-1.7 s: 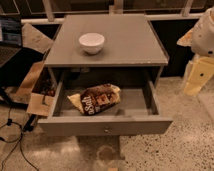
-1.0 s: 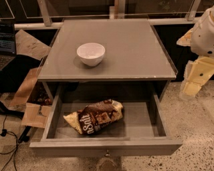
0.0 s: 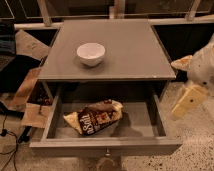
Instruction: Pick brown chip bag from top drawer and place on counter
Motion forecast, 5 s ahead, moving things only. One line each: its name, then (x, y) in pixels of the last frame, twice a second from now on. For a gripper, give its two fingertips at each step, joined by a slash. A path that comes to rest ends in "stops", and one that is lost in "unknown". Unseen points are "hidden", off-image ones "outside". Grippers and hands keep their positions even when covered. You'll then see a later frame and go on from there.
robot gripper: (172, 119)/(171, 64) (148, 126)/(157, 75) (128, 128)/(147, 80) (123, 127)/(148, 80) (118, 129)/(143, 83) (111, 131)/(135, 86) (104, 134)/(126, 90) (104, 135)/(127, 91) (103, 134)/(125, 94) (100, 131)/(121, 94) (97, 128)/(115, 93)

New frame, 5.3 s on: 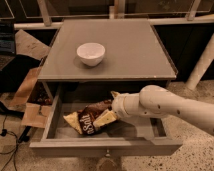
brown chip bag: (95, 117) (94, 117) (93, 118) (95, 113) (97, 112) (100, 109) (102, 104) (104, 99) (106, 92) (108, 82) (110, 75)
robot gripper: (94, 126)/(112, 92) (95, 120)/(108, 97) (96, 115)/(103, 101) (98, 111)/(105, 102) (99, 110)/(106, 102) (103, 107)/(110, 99) (107, 101)/(114, 92) (110, 95)/(117, 85) (112, 86)/(119, 75) (114, 75)/(121, 63) (117, 69)/(124, 56)

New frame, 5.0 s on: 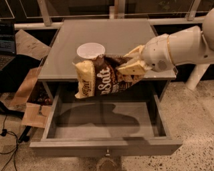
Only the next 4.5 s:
brown chip bag: (110, 75) (115, 60) (123, 47) (133, 38) (139, 32) (140, 33) (141, 34) stops
robot gripper: (117, 69)/(124, 56) (122, 53)/(130, 40) (130, 41)/(139, 27) (138, 32)/(148, 19) (141, 27)/(151, 15) (142, 28)/(151, 16) (142, 29)/(151, 18) stops

